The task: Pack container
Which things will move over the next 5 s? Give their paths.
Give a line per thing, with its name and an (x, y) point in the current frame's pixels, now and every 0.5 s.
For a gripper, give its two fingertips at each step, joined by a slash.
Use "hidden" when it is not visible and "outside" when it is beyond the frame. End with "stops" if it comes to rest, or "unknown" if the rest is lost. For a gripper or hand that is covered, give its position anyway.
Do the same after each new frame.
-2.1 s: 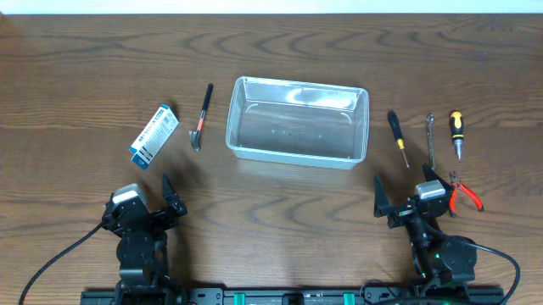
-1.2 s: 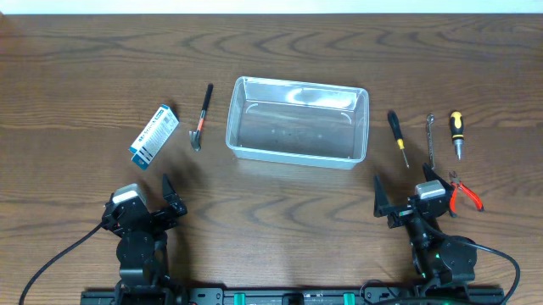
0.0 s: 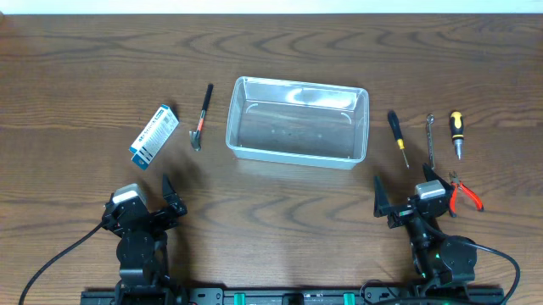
robot's right gripper: (377, 176)/(422, 165) (377, 176)/(422, 165) (393, 156)/(443, 149) (403, 88)/(455, 76) (401, 80)/(449, 66) (395, 99)/(438, 86) (388, 112)/(423, 103) (390, 121)/(419, 115) (389, 127)/(414, 123) (392, 127)/(407, 125) (395, 127)/(401, 126)

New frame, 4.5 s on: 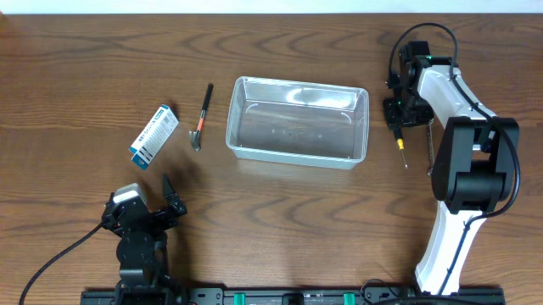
thin black-handled screwdriver: (399, 137) (400, 137) (401, 136) hidden hidden hidden (314, 132) (317, 131) (322, 125) stops
robot's right gripper: (392, 127)/(408, 125) (395, 127)/(401, 126) (396, 125)/(402, 124) (417, 81)/(423, 80) (337, 81)/(342, 78) (306, 102)/(309, 98) (303, 126)/(305, 123) (299, 136)/(309, 121) (307, 100)/(328, 83) (426, 87)/(457, 86) (423, 124)/(453, 123)

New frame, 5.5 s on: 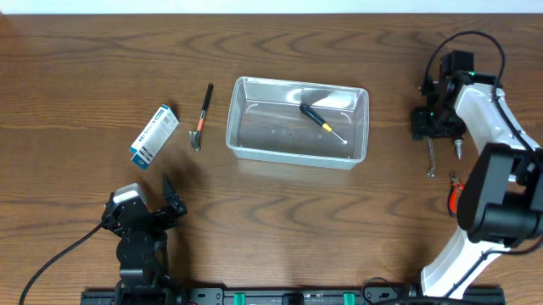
silver wrench: (430, 146) (430, 146) (430, 146) (430, 146) (429, 146) (427, 134) (417, 81) hidden (318, 123) (315, 130) (312, 136)
robot's right gripper: (415, 135)/(438, 134) (424, 138)/(440, 138) (423, 136)/(433, 135) (422, 139)/(432, 139) (427, 139)/(427, 139) (430, 132)/(430, 132) (390, 65)/(390, 65) (311, 83)/(311, 83) (303, 115)/(303, 115) (303, 129)/(304, 128) (302, 131)/(304, 128)

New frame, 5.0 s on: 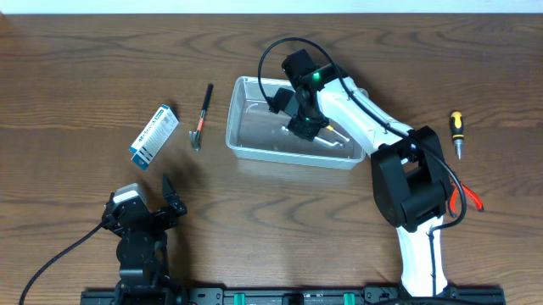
stubby yellow and black screwdriver: (457, 134) (457, 134) (457, 134) (457, 134) (457, 134) (457, 134) (457, 134) (457, 134) (457, 134) (456, 134) (442, 118)
robot's right gripper: (302, 131)/(304, 128) (287, 105)/(291, 99) (358, 66)/(372, 59) (462, 81)/(479, 81) (457, 113)/(476, 114) (443, 129)/(465, 129) (445, 129)/(467, 130) (452, 129)/(471, 131) (449, 132)/(463, 133) stops

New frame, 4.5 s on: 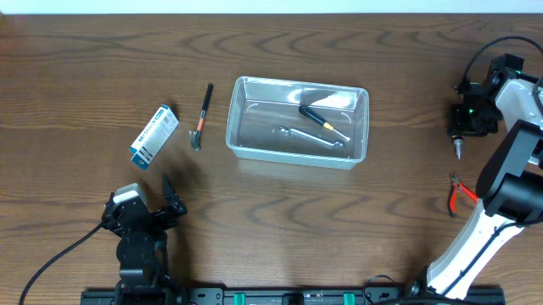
stubby yellow and black screwdriver: (456, 134) (442, 118) (428, 102) (414, 86) (340, 89) (313, 114) (306, 134) (300, 147) (298, 141) stops
robot's right gripper: (451, 132)/(460, 133) (450, 132)/(460, 132) (443, 115)/(452, 115) (400, 85)/(409, 81) (323, 91)/(330, 83) (297, 116)/(302, 107) (300, 139)/(304, 131) (299, 145)/(306, 131) (301, 120)/(315, 102) (400, 76)/(432, 72) (415, 108)/(451, 108)

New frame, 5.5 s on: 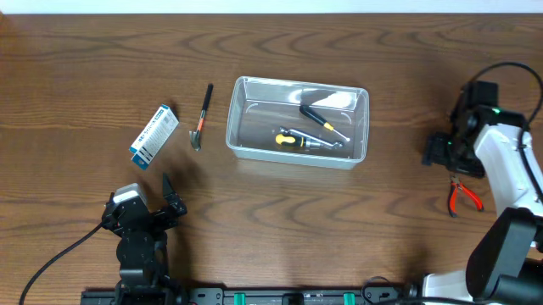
red-handled pliers: (463, 195) (463, 195) (463, 195) (463, 195) (463, 195) (462, 191) (454, 182) (453, 183) (450, 183) (451, 179) (460, 158)
robot's right gripper: (430, 161)/(462, 169) (427, 170)/(459, 182) (428, 190)/(464, 202) (431, 187)/(469, 202) (422, 182)/(460, 197) (419, 175)/(454, 188) (418, 171)/(443, 180) (426, 181)/(445, 188) (434, 186)/(440, 188) (435, 188)/(436, 189) (445, 159)/(447, 159)

